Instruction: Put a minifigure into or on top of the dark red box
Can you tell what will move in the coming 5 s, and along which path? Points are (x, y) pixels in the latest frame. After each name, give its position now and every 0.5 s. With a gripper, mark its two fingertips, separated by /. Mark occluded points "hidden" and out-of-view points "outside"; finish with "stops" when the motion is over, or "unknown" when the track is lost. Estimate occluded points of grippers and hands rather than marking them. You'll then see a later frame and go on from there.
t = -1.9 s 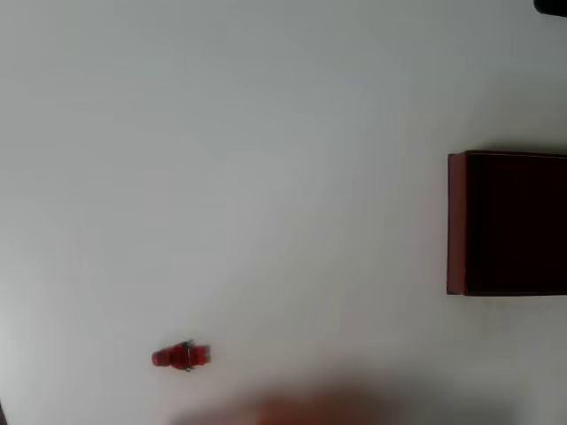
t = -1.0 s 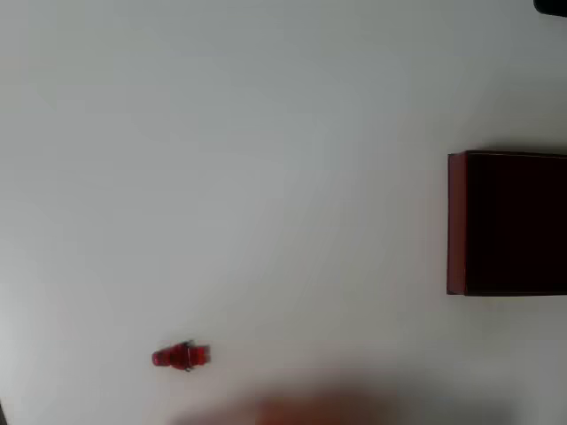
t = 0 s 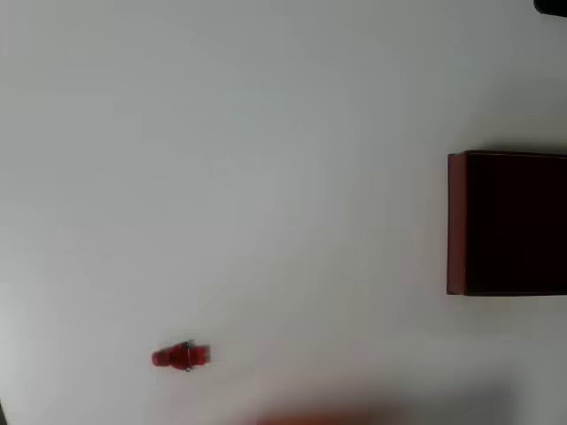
gripper: outside outside outside (147, 407)/(138, 380) (187, 378)/(180, 349) (200, 374)/(195, 344) (200, 381)/(198, 350) (195, 382)/(192, 352) (194, 375)/(191, 344) (192, 372)/(190, 341) (200, 382)/(198, 352)

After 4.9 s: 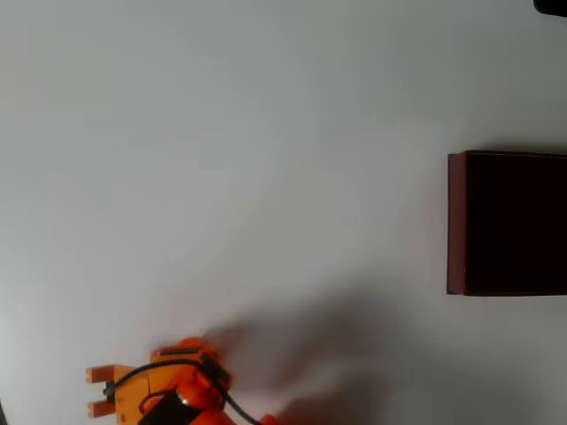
gripper: (200, 382)/(198, 352) (198, 380)/(197, 361) (199, 381)/(199, 371) (207, 382)/(211, 357) (217, 396)/(231, 371) (205, 409)/(223, 386) (181, 406)/(197, 382) (184, 400)/(199, 374) (174, 389)/(187, 363) (169, 388)/(178, 367) (169, 388)/(174, 377)

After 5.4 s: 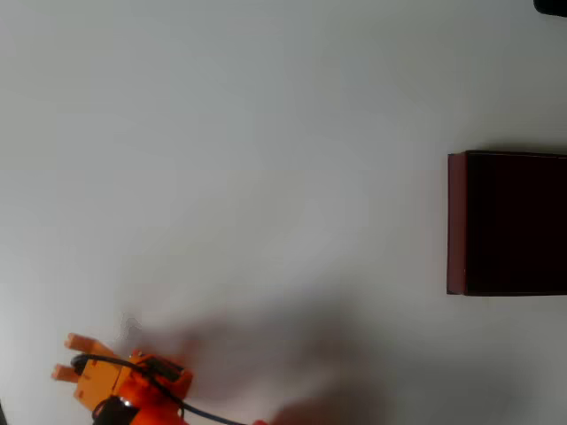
red minifigure: hidden (151, 348) (158, 328) (253, 253) hidden hidden hidden hidden hidden (513, 228) (513, 228)
gripper: (168, 390)/(171, 382) (156, 387)/(159, 378) (179, 344)/(183, 334) (279, 267)/(284, 257) (426, 206)/(433, 198) (498, 221)/(506, 214) (524, 235)/(545, 221) (436, 209)/(451, 188) (181, 268)/(181, 267) (142, 332)/(142, 332) (170, 342)/(169, 341)

